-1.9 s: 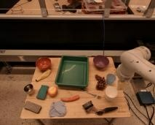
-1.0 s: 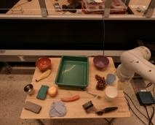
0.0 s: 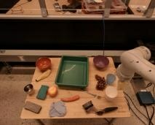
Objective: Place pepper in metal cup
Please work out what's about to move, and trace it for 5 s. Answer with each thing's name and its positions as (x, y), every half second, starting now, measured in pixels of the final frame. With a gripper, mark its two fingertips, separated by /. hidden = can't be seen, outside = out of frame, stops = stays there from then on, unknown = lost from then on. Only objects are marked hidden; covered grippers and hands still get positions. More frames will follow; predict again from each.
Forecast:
robot's right gripper: (117, 87)/(113, 73) (117, 87)/(113, 73) (116, 89)/(111, 74) (103, 94)/(94, 78) (85, 100)/(76, 86) (81, 107)/(71, 94) (81, 106)/(71, 93) (74, 104)/(65, 92) (76, 103)/(67, 92) (76, 103)/(68, 91) (77, 103)/(70, 92)

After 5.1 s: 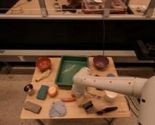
red chili pepper: (70, 99) (71, 97) (71, 96) (68, 87) (53, 82) (37, 78) (32, 76) (32, 76) (32, 77) (28, 78) (24, 81)
robot's right gripper: (76, 102)/(70, 93) (74, 98)/(72, 96) (76, 93)/(74, 90) (75, 84)/(72, 81) (56, 74)/(54, 71) (40, 72)/(37, 69) (38, 71)/(35, 69) (39, 71)/(36, 68) (38, 71)/(35, 69) (34, 73)/(31, 71) (33, 74)/(30, 72)

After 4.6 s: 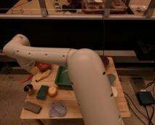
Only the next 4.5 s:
red chili pepper: (27, 79) (24, 82) (20, 86) (20, 88) (21, 89) (23, 89) (24, 89) (24, 89) (24, 89) (23, 87)
robot's right gripper: (32, 73)/(29, 71) (32, 75)/(29, 73) (25, 80)/(22, 78) (25, 84)/(22, 83) (27, 84)/(24, 83) (28, 85)/(26, 83) (29, 85)/(26, 83) (32, 87)/(23, 82) (34, 87)/(21, 80) (34, 87)/(21, 81)

